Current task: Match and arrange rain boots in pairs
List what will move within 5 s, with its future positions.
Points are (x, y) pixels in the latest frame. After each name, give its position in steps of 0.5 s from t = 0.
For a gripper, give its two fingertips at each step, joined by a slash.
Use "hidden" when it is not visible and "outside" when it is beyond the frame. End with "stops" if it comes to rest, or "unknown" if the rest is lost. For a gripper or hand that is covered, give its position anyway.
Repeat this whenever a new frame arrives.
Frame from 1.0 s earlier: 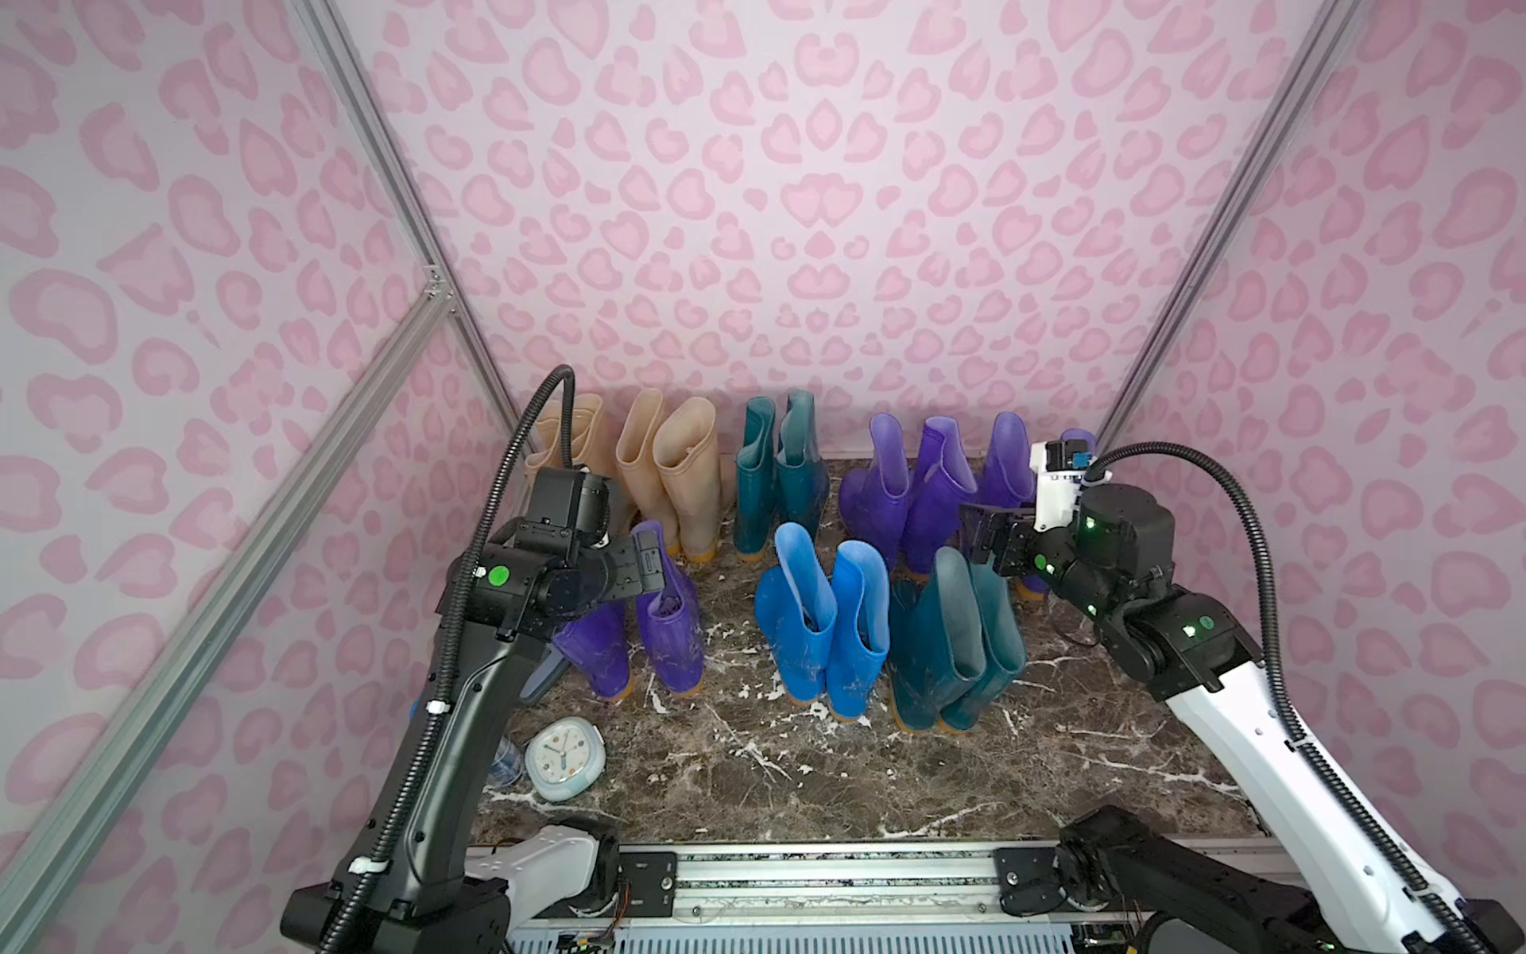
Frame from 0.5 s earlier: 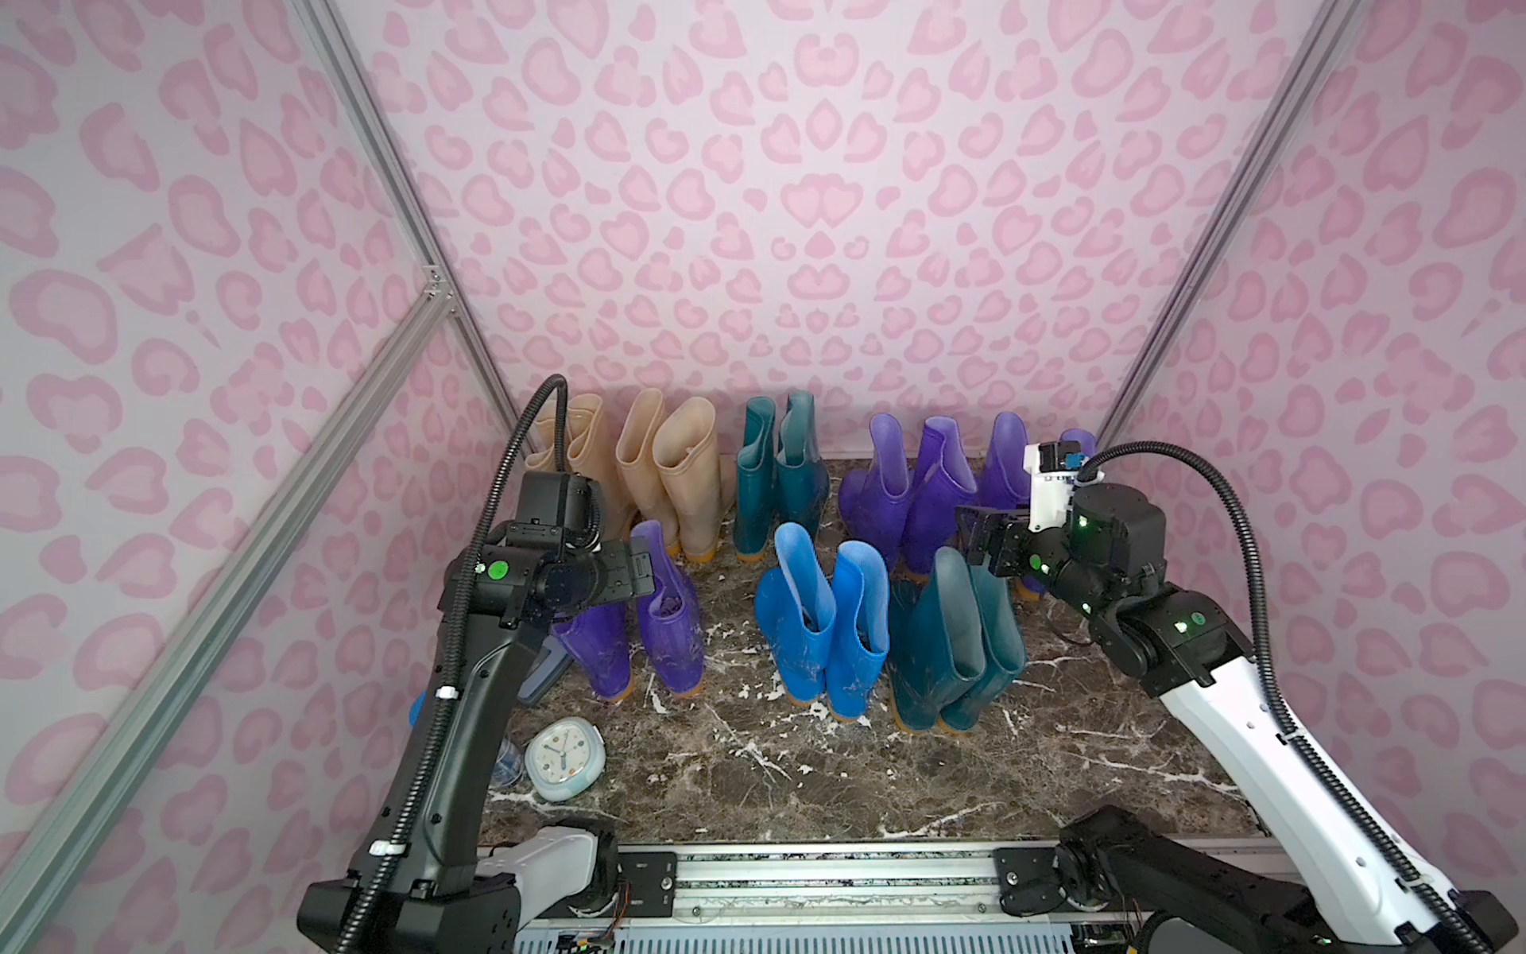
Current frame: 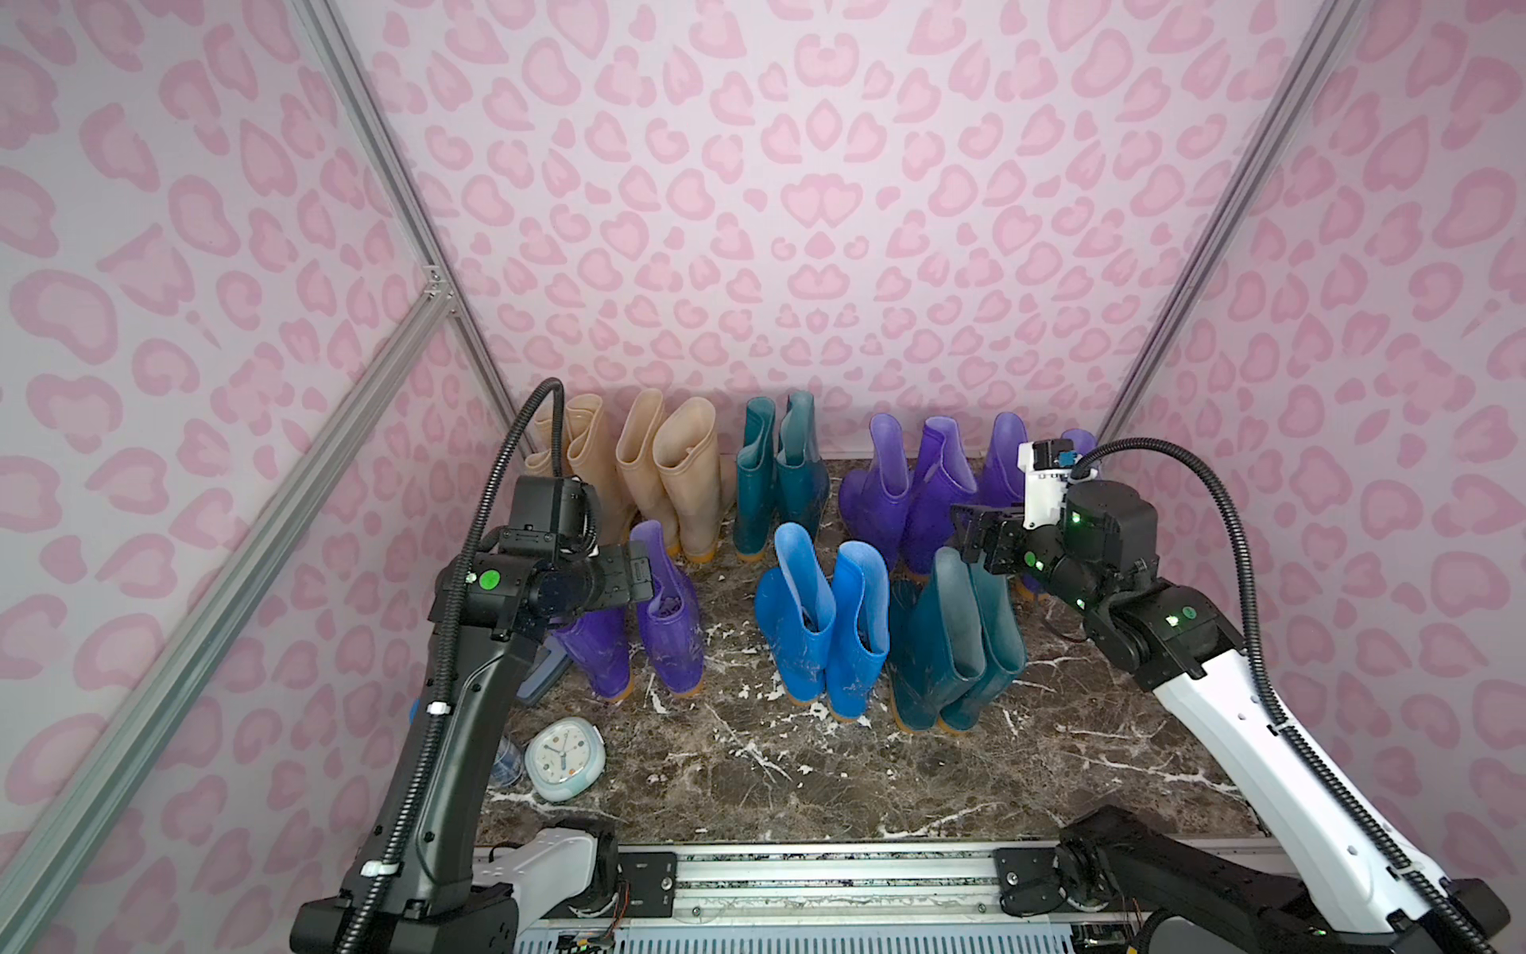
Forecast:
purple rain boot: (594, 634) (596, 634) (599, 634) (606, 632) (634, 639) (681, 647) stops
purple rain boot: (668, 611) (668, 611) (667, 611) (660, 611) (689, 606) (738, 621) stops
robot's left gripper: (574, 584)/(646, 571) (596, 586)/(663, 570) (602, 588)/(660, 574) (616, 598)/(648, 590) (659, 585)/(663, 584) (719, 598)/(723, 599) (700, 607)/(729, 615) (641, 549)/(708, 563) (569, 608)/(586, 601) (602, 633)/(603, 633) (629, 655)/(630, 655)
robot's right gripper: (952, 509)/(1009, 507) (953, 509)/(1010, 507) (953, 509)/(1010, 507) (953, 509)/(1010, 507) (952, 509)/(1010, 506) (956, 508)/(1014, 506) (956, 504)/(1014, 501) (968, 488)/(1030, 484) (966, 490)/(1030, 485) (965, 503)/(1022, 500) (974, 503)/(1033, 500)

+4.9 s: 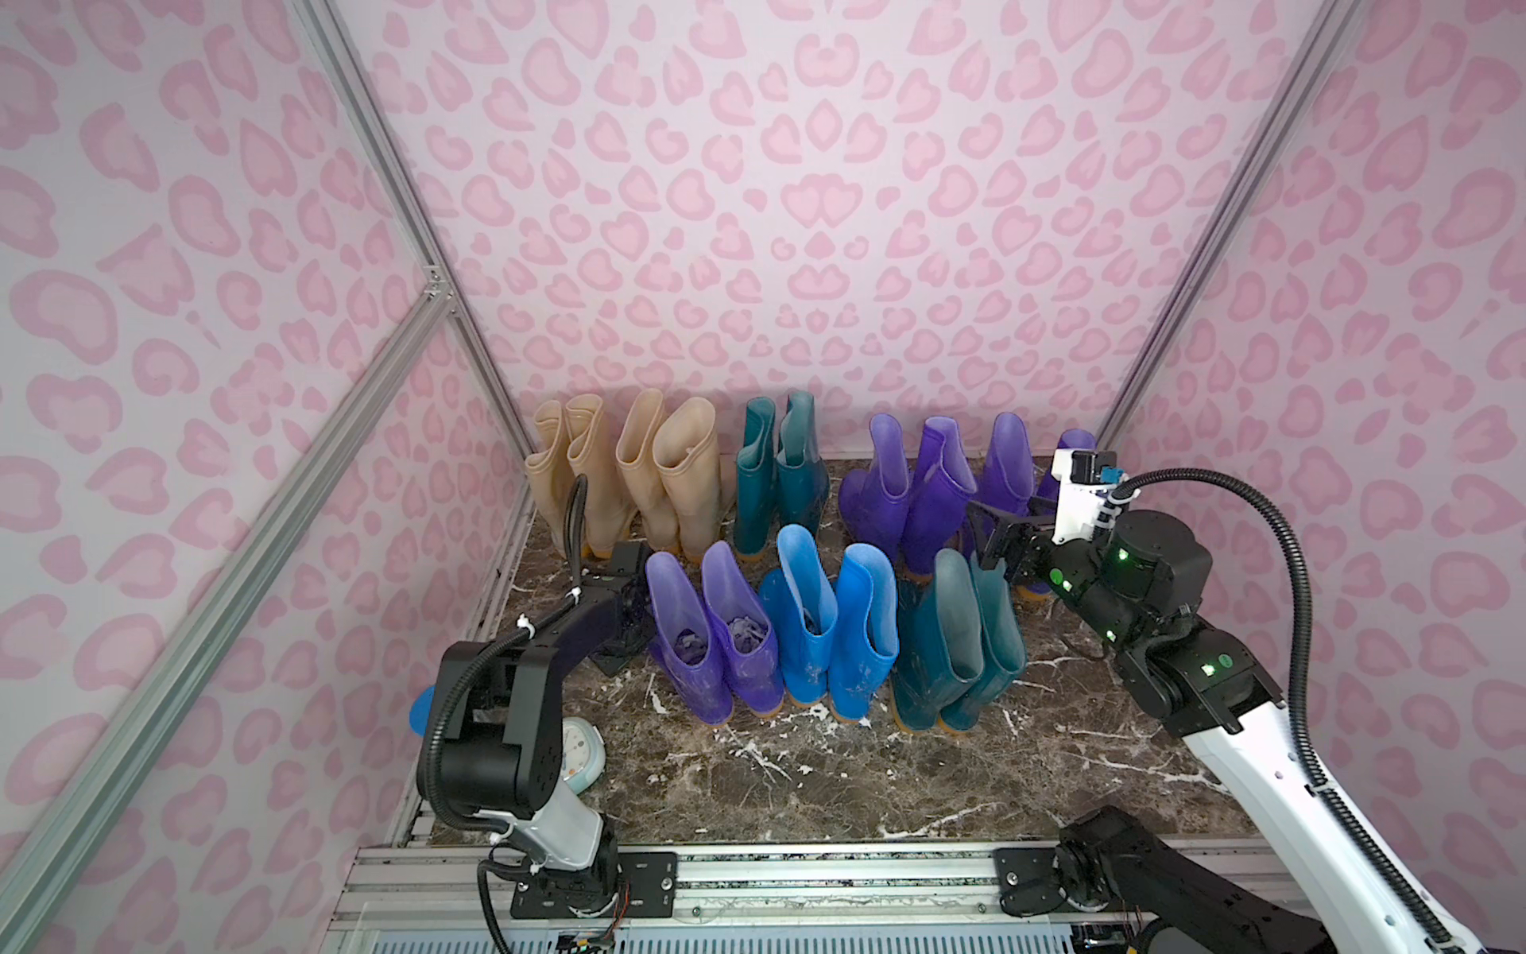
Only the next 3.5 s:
robot's left gripper: (622, 652)/(623, 652) (652, 623)/(653, 623) (650, 606)/(659, 601) (545, 564)/(619, 539) (555, 587)/(622, 579) (594, 619)/(653, 616) (605, 586)/(663, 587) (606, 587)/(663, 588)
robot's right gripper: (970, 504)/(1028, 500) (985, 500)/(1048, 498) (1005, 501)/(1073, 503) (1061, 530)/(1138, 549) (1071, 583)/(1144, 598) (1026, 603)/(1090, 609) (1019, 573)/(1082, 584) (1023, 573)/(1086, 586)

